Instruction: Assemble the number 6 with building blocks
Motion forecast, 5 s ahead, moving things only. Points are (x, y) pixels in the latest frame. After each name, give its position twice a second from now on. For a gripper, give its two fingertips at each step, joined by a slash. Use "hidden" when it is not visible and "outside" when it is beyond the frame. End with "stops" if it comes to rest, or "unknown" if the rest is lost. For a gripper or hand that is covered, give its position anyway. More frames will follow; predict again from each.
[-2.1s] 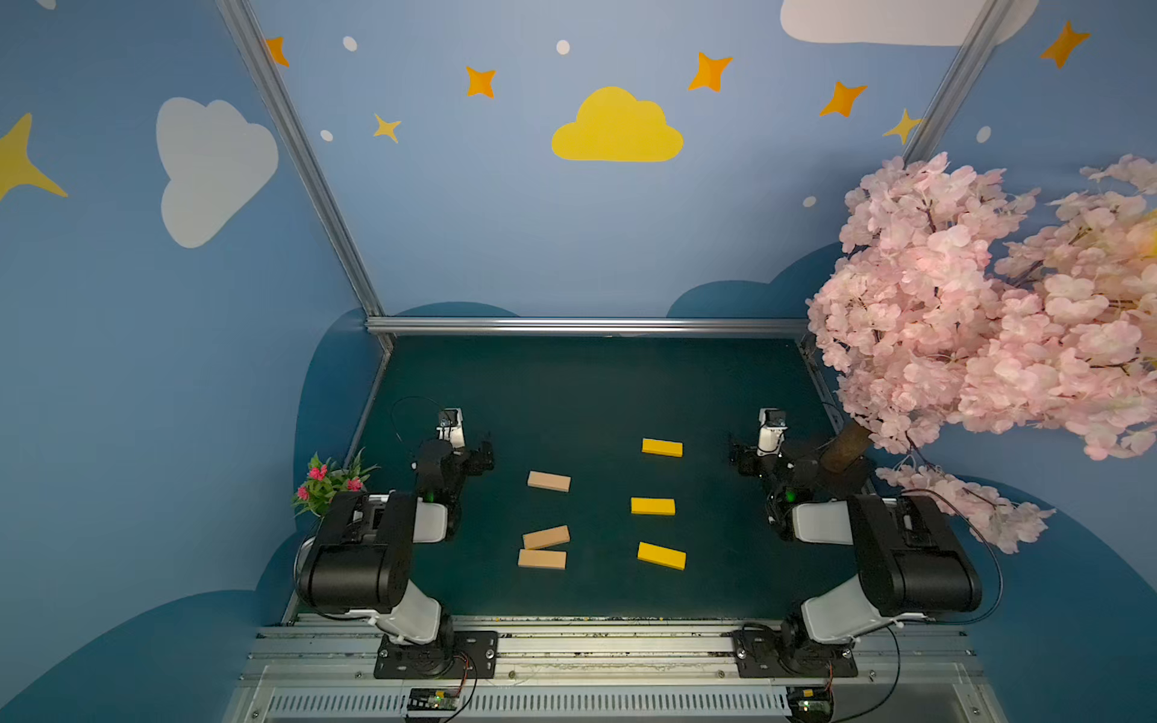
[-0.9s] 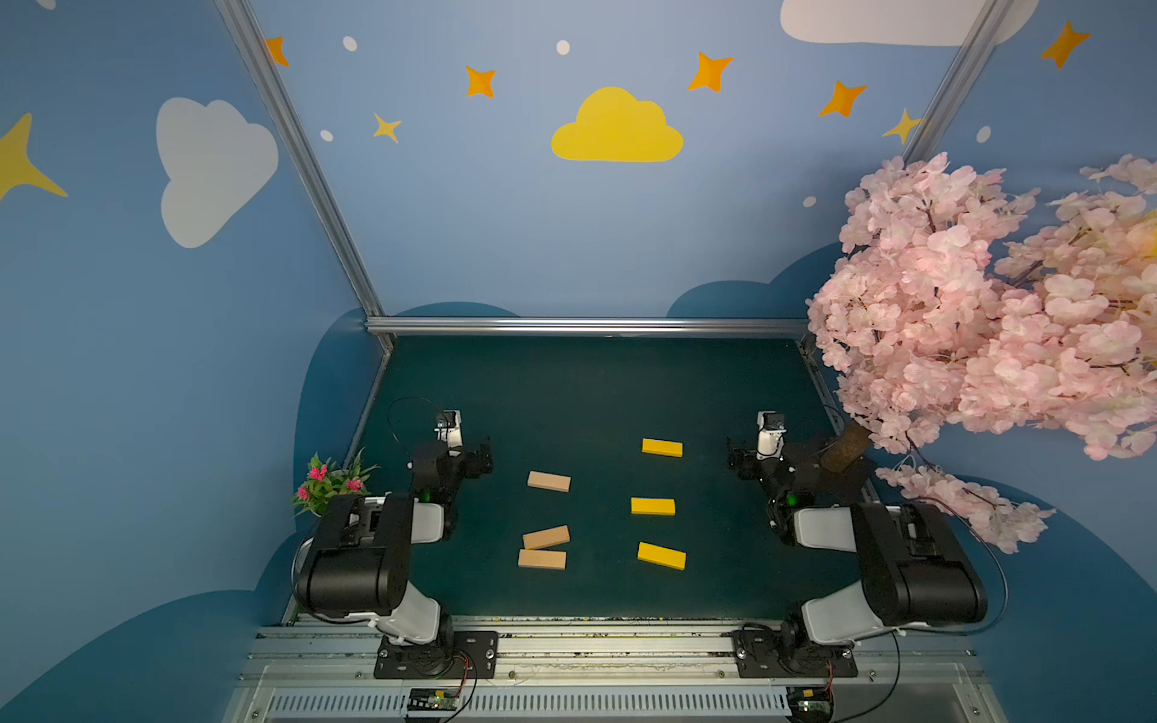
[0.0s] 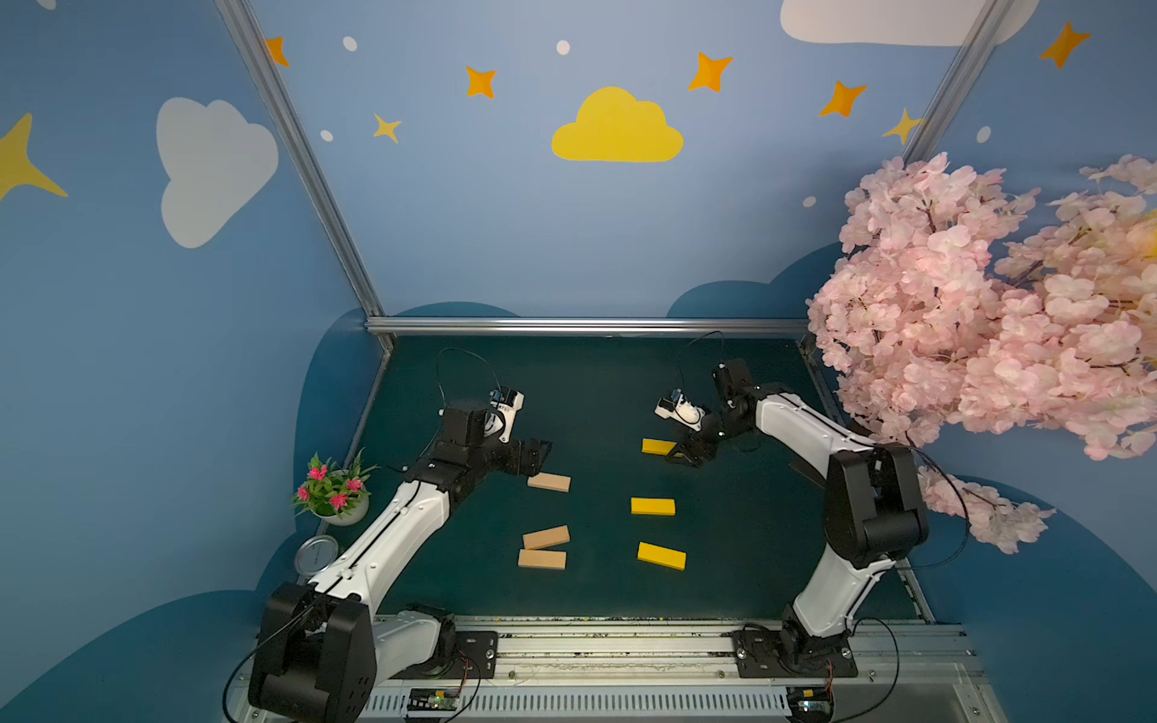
yellow block: (662, 446) (662, 446) (665, 439) (630, 440) (612, 440) stops
tan wooden block: (550, 481) (550, 481) (550, 481) (550, 481) (550, 481) (550, 481) (550, 481) (550, 481) (546, 478) (552, 466) (567, 456)
left gripper: (541, 474)/(548, 448) (538, 490)/(547, 463) (533, 497)/(542, 470) (532, 500)/(541, 473) (531, 504)/(540, 476) (530, 506)/(539, 477) (541, 500)/(553, 478) (549, 498)/(552, 476) (550, 492)/(543, 471) (559, 474)/(547, 460) (577, 460)/(558, 453)
right gripper: (674, 463)/(673, 443) (665, 455)/(666, 435) (669, 446)/(673, 432) (636, 447)/(637, 431) (618, 448)/(618, 431) (618, 454)/(618, 436) (642, 441)/(633, 420) (659, 433)/(647, 408) (672, 431)/(658, 402) (682, 434)/(667, 403) (691, 442)/(677, 411)

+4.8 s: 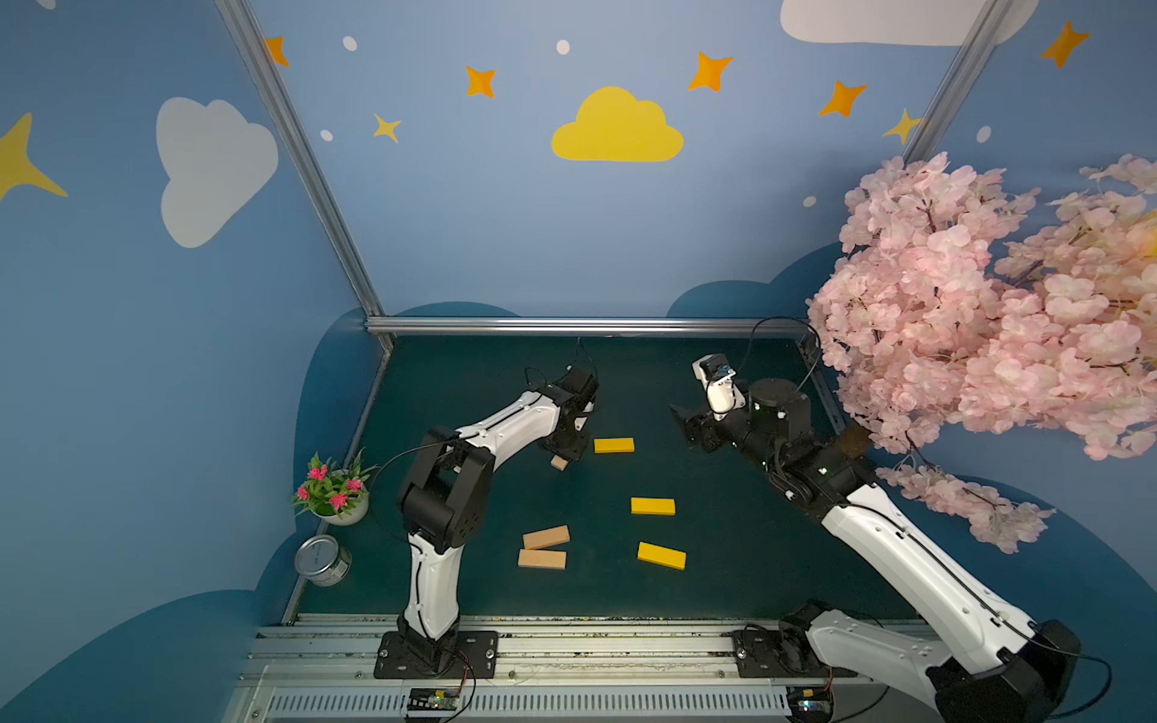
left gripper: (577, 457)/(559, 448) (577, 465)/(557, 459) (586, 463)/(566, 459) (594, 461)/(573, 459) (596, 460)/(575, 458) (598, 457)/(576, 455) (598, 446)/(572, 444) (598, 436)/(568, 434) (544, 465)/(531, 446) (511, 483)/(509, 455) (510, 484)/(508, 457)
right gripper: (687, 439)/(673, 408) (698, 446)/(683, 416) (702, 450)/(687, 419) (706, 454)/(691, 422) (708, 456)/(694, 423) (709, 460)/(695, 428) (701, 471)/(687, 443) (692, 483)/(680, 457) (673, 506)/(668, 481) (662, 515)/(663, 493) (653, 498)/(654, 482)

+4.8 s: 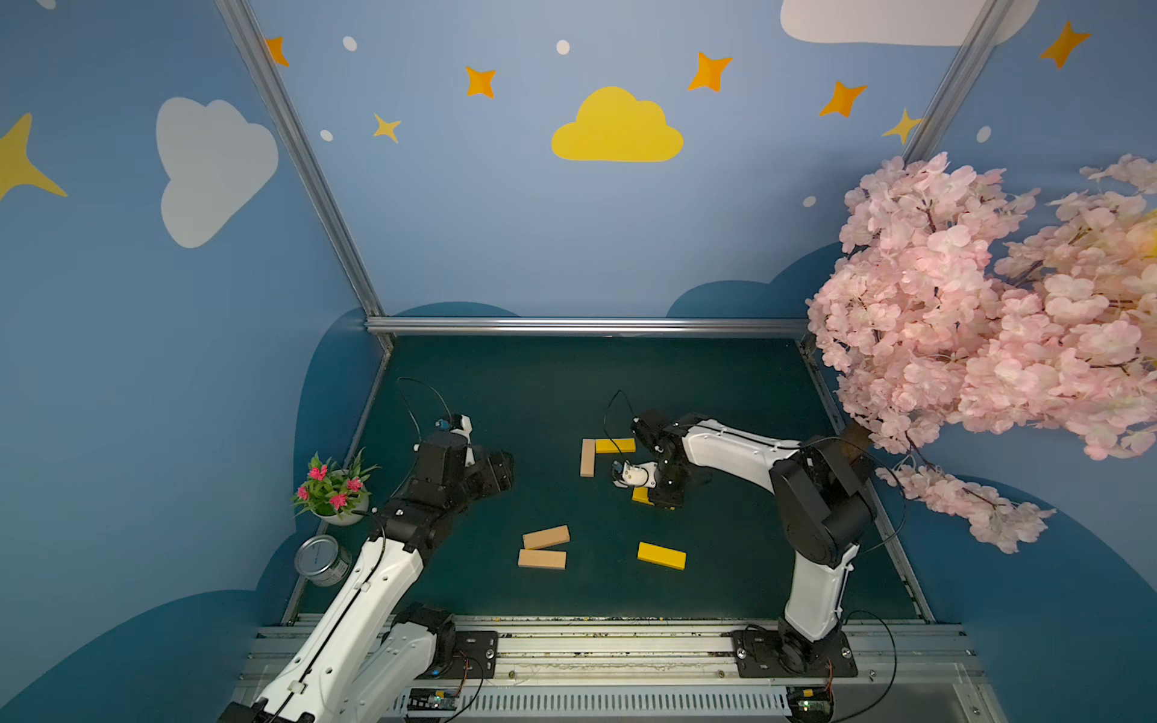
yellow block: (654, 497) (626, 478) (614, 472) stops
right gripper: (663, 506)/(665, 490) (636, 487)/(637, 469) (625, 481)/(625, 463) (623, 483)/(623, 465) (622, 486)/(622, 468) (621, 489)/(621, 467) (620, 492)/(620, 466) (650, 521)/(653, 497) (662, 556)/(664, 531) (661, 561)/(664, 540) (655, 545)/(665, 527)

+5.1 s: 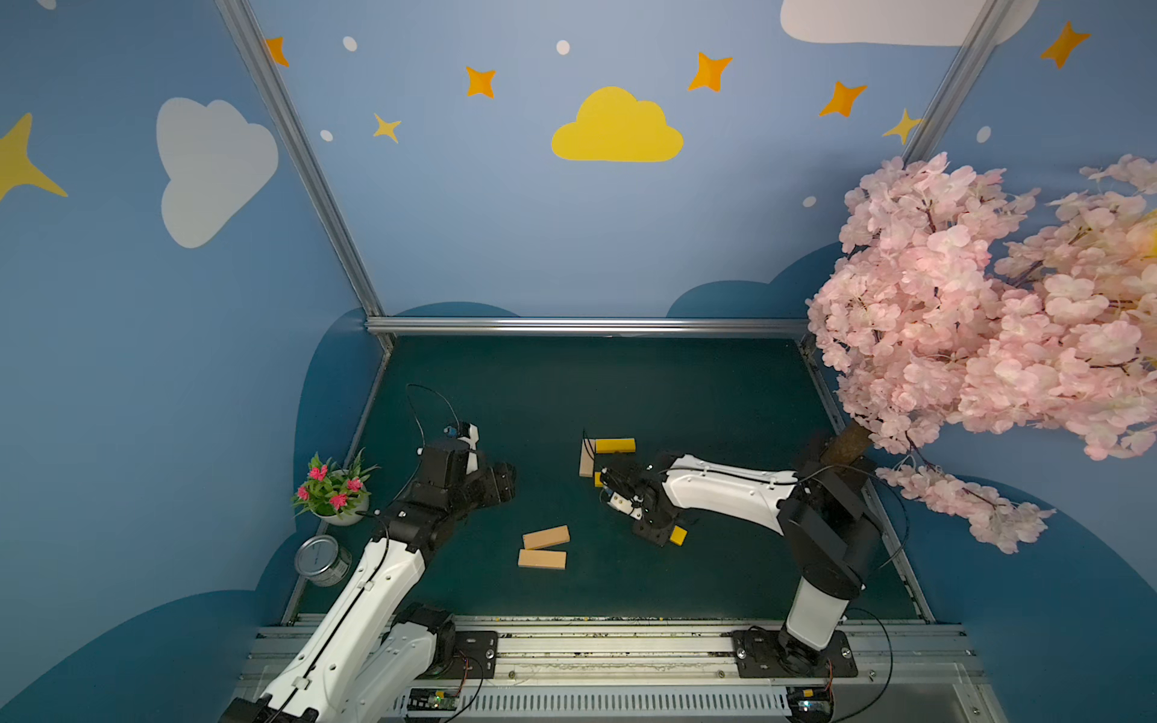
yellow block: (663, 528) (653, 504) (651, 524) (638, 526) (636, 521) (635, 518) (633, 513) stops
right gripper: (653, 539)/(665, 521) (638, 506)/(660, 497) (638, 519)/(660, 513) (627, 517)/(649, 515) (625, 510)/(647, 508) (624, 508)/(646, 506) (622, 502)/(644, 500) (622, 501)/(644, 499) (622, 498)/(644, 496) (621, 496)/(645, 494) (615, 491)/(652, 491)

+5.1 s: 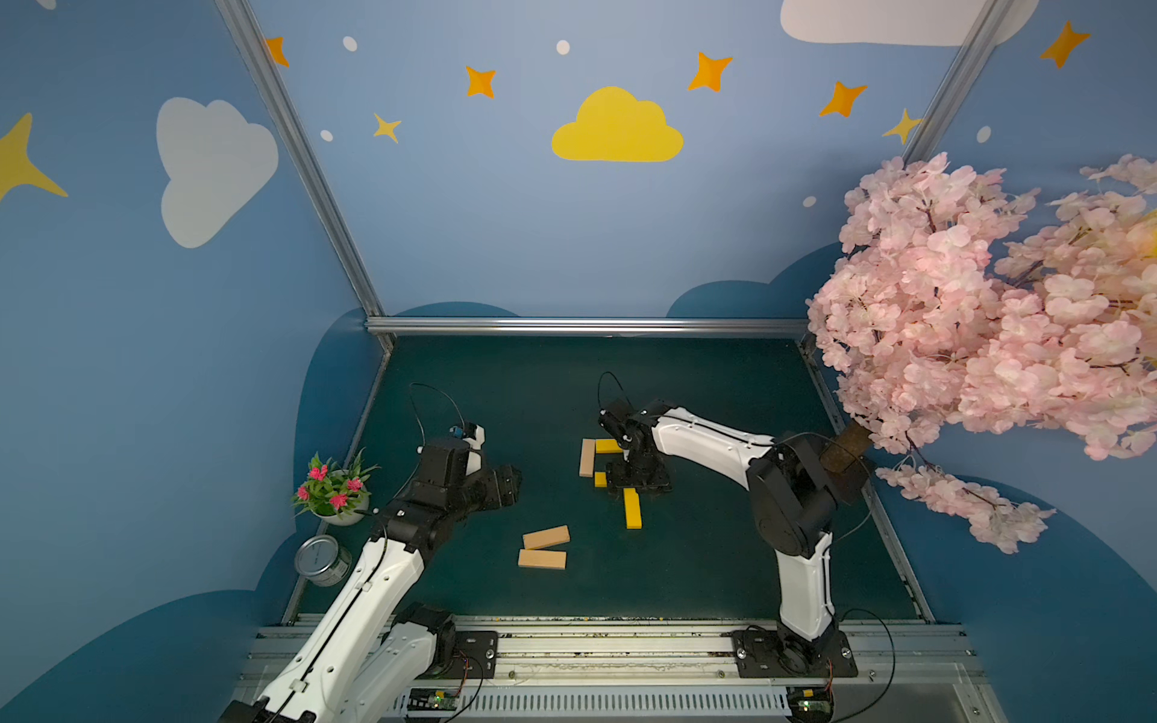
tan wooden block: (546, 537) (546, 537) (546, 537) (546, 537) (546, 537) (548, 534) (557, 521) (565, 509) (571, 505) (578, 502) (582, 501)
left gripper: (517, 501)/(519, 472) (553, 548)/(568, 524) (547, 561)/(546, 533) (548, 560)/(541, 532) (549, 552)/(539, 530) (553, 542)/(541, 527) (564, 526)/(548, 517) (576, 511)/(555, 507) (581, 507)/(560, 505) (589, 504)/(567, 502) (593, 502)/(571, 501)
right gripper: (613, 490)/(654, 490) (660, 466)/(653, 437) (684, 480)/(671, 446) (685, 481)/(673, 446) (688, 484)/(676, 450) (691, 486)/(679, 452) (694, 487)/(681, 453) (696, 488)/(683, 454) stops

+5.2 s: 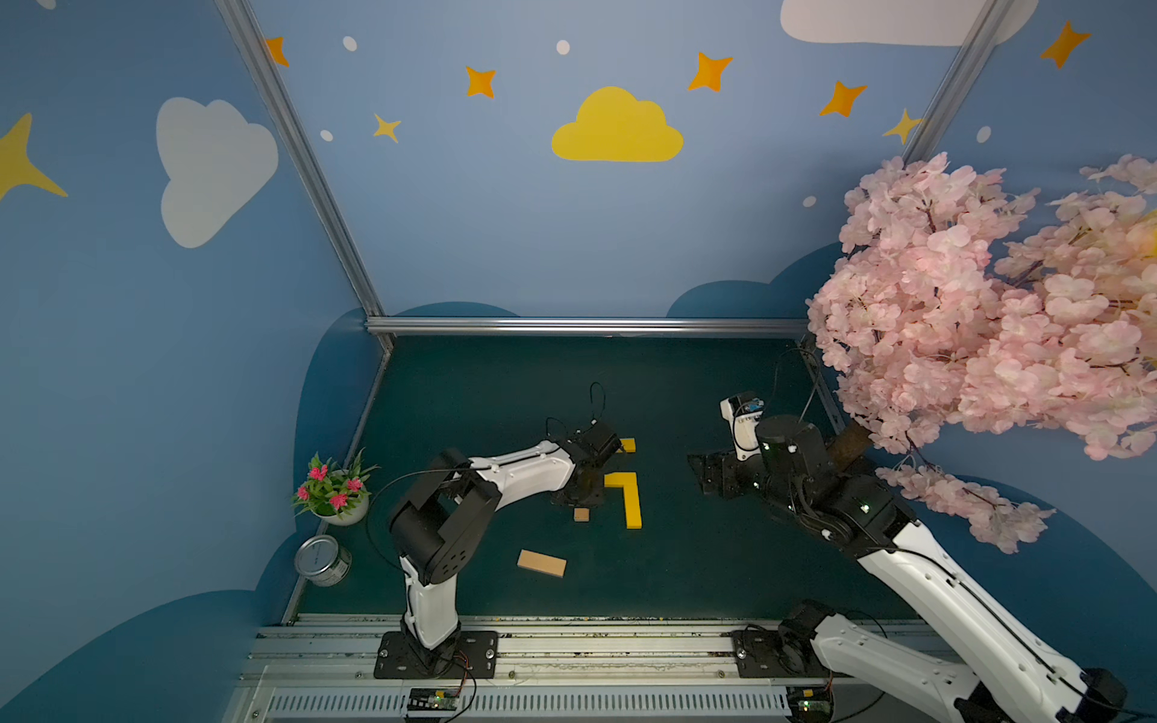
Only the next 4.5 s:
left gripper: (593, 502)/(571, 501) (597, 501)/(575, 499) (598, 501)/(577, 499) (611, 501)/(571, 499) (586, 471)/(554, 465) (489, 471)/(474, 447) (471, 474)/(453, 449) (461, 472)/(443, 447) stops
right gripper: (703, 493)/(689, 457) (707, 495)/(694, 457) (707, 495)/(694, 457) (711, 499)/(696, 461) (692, 505)/(680, 471) (602, 527)/(591, 507) (548, 564)/(539, 543) (544, 575)/(547, 550) (549, 577)/(553, 557) (567, 582)/(568, 562)

